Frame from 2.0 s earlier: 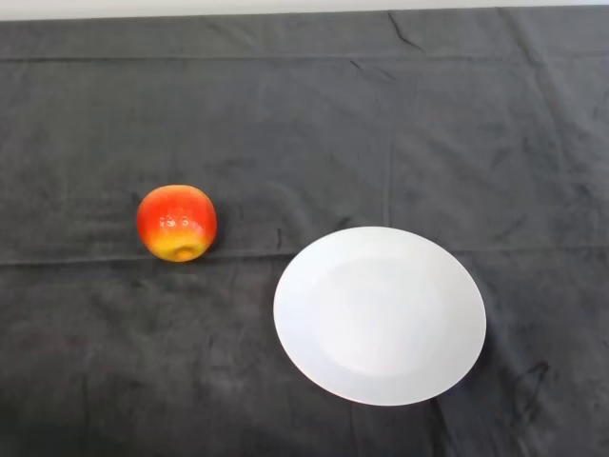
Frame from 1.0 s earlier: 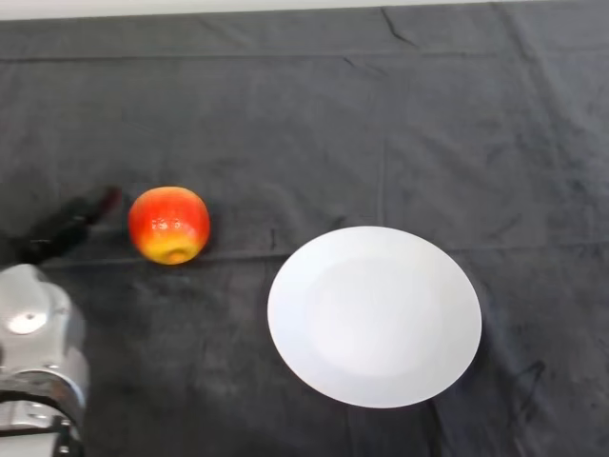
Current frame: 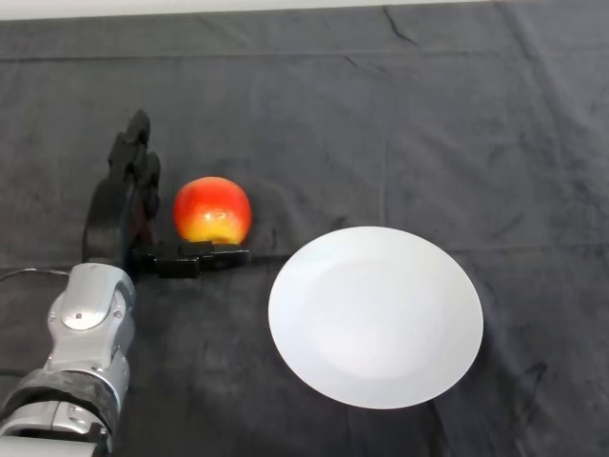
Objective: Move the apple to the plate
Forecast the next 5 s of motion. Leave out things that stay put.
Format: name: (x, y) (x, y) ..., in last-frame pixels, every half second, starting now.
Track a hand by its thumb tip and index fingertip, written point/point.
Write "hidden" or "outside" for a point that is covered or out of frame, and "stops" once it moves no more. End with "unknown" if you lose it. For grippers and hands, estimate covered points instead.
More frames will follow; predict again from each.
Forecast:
red and yellow apple: (212, 214) (218, 217) (256, 228) (255, 225) (262, 152) (349, 178) (392, 227) (404, 268) (403, 284) stops
black robot hand: (248, 256)/(142, 111) (265, 276)/(173, 131) (278, 260)/(254, 185) (276, 258)/(253, 181) (279, 193)/(254, 107) (356, 225)/(349, 127) (391, 273)/(402, 178) (397, 313)/(422, 223) (390, 326)/(420, 240) (390, 326)/(421, 241) (392, 328)/(402, 181)

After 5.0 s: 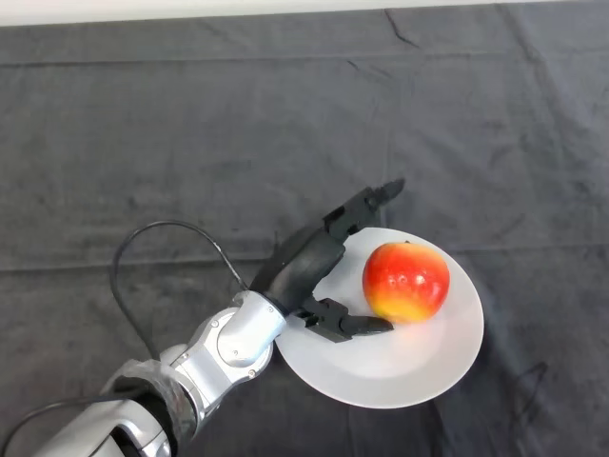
red and yellow apple: (405, 282) (365, 271) (342, 268) (328, 261) (333, 293) (321, 279) (361, 302) (403, 323) (393, 317) (375, 301) (359, 270)
black robot hand: (392, 328)/(402, 181) (384, 329)/(390, 165) (341, 325)/(328, 131) (285, 295)/(259, 100) (212, 245)/(118, 48) (165, 215)/(22, 38) (106, 204)/(0, 43) (15, 202)/(0, 57) outside outside outside

